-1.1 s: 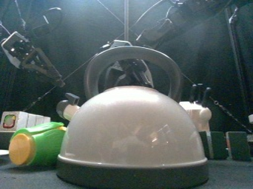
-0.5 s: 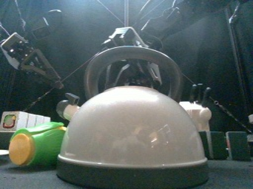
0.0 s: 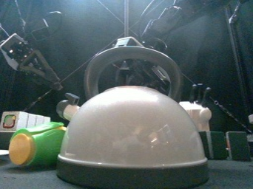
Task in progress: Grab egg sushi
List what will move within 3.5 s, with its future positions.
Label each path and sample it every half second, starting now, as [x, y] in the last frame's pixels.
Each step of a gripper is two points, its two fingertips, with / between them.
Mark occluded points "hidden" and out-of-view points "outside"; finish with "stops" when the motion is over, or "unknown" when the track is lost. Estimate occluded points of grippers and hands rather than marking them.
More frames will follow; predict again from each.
right gripper: [145, 107]/[176, 102] [162, 107]/[180, 103] [167, 112]/[181, 106] [167, 117]/[180, 110] [162, 124]/[175, 117] [159, 130]/[172, 123] [157, 134]/[172, 128] [157, 134]/[172, 129]

